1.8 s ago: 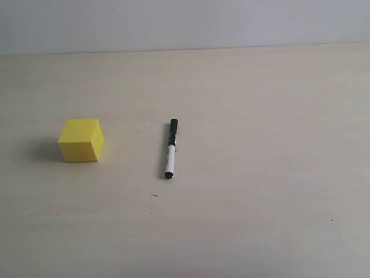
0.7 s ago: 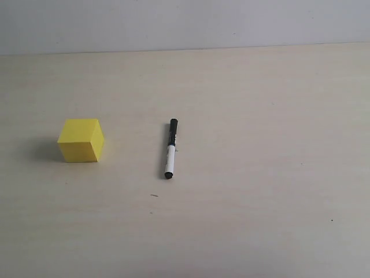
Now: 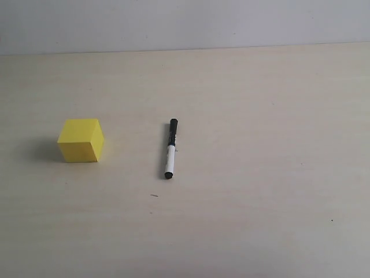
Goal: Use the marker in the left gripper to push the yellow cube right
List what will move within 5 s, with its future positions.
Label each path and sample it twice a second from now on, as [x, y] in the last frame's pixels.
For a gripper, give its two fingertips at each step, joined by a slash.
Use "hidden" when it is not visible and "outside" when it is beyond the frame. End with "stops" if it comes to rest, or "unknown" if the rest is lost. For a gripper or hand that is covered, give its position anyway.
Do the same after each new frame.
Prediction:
robot's left gripper: outside [146, 112]/[147, 112] [172, 129]/[180, 130] [154, 128]/[178, 135] [150, 143]/[173, 151] [154, 148]/[178, 154] [166, 150]/[189, 155] [166, 149]/[184, 152] [163, 150]/[185, 153] [165, 152]/[188, 155] [165, 152]/[188, 155]

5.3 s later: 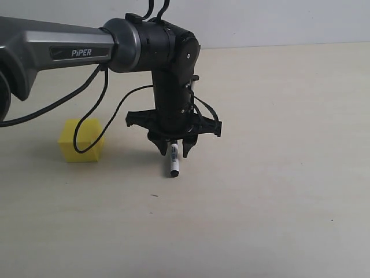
yellow cube: [81, 140] [81, 140] [81, 140] [81, 140] [81, 140] [81, 140] [81, 140] [86, 141] [99, 142] [116, 143] [128, 144]
black and white marker: [174, 147] [174, 147] [175, 143] [140, 96] [28, 116] [2, 129] [6, 130] [24, 137] [44, 141] [53, 141] [70, 145]
robot's left gripper: [165, 152]/[188, 155] [165, 157]/[187, 160] [170, 153]/[180, 155] [132, 99]/[143, 103] outside outside outside [6, 139]/[1, 147] [46, 141]/[41, 150] [54, 140]/[50, 148] [49, 151]/[46, 160]

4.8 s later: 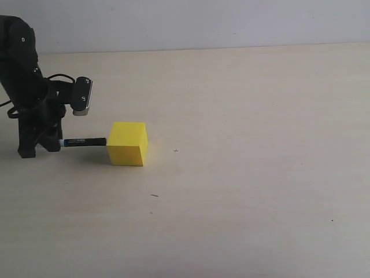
yellow cube: [127, 144] [132, 144] [143, 143] [157, 142] [158, 142] [161, 142] stops
black and white marker: [66, 143] [73, 148] [69, 149] [95, 145] [103, 143] [92, 144] [94, 144] [94, 143] [92, 145] [92, 145] [78, 142]
robot's left gripper: [56, 144]/[53, 152] [76, 146]/[73, 155] [60, 150]/[57, 159] [86, 147]/[83, 156] [96, 144]/[93, 153] [85, 144]/[83, 153] [85, 144]/[83, 153] [86, 144]/[83, 153] [84, 146]/[82, 155] [84, 146]/[82, 155] [70, 140]/[67, 149]

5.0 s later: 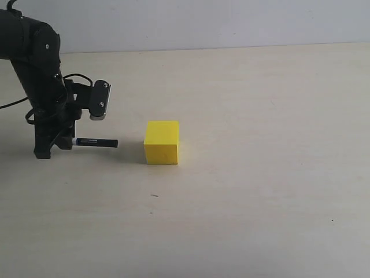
yellow cube: [161, 142] [169, 143] [186, 144] [192, 144] [199, 144] [209, 145] [224, 147] [239, 150] [255, 151] [267, 152] [268, 152]
black and white marker: [78, 142] [96, 144] [127, 146] [128, 140] [131, 135] [142, 135] [161, 141] [180, 147] [176, 149] [208, 148] [200, 151]
robot's left gripper: [70, 140]/[67, 149] [105, 142]/[102, 151] [113, 143]/[110, 152] [110, 142]/[108, 151] [131, 136]/[129, 145] [151, 131]/[149, 141] [142, 138]/[142, 147] [148, 147]/[147, 156] [165, 151]/[165, 160] [199, 149]/[198, 159] [190, 151]/[191, 160]

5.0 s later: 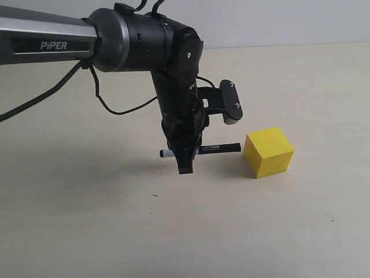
black and white marker: [200, 151] [199, 153] [205, 154] [191, 136] [171, 120] [171, 122] [173, 130] [175, 141] [176, 145] stops
robot's left gripper: [190, 151]/[191, 160] [191, 154]/[191, 163] [205, 150]/[206, 159] [181, 136]/[185, 145] [164, 130]/[174, 134] [167, 135]/[178, 135] [170, 143]/[181, 143] [172, 153]/[182, 153] [158, 152]/[198, 154] [183, 102]/[183, 102] [164, 119]/[164, 119]

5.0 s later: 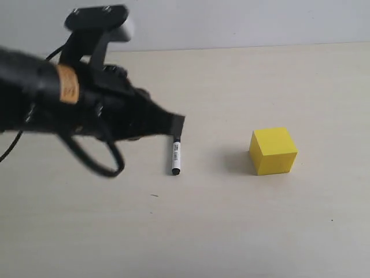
robot's left gripper: [164, 119]/[164, 119] [115, 119]/[115, 119] [112, 116]/[112, 116] [112, 116]/[112, 116] [112, 117]/[112, 117] [112, 117]/[112, 117] [112, 117]/[112, 117] [112, 117]/[112, 117] [112, 117]/[112, 117] [112, 117]/[112, 117] [98, 112]/[98, 113]

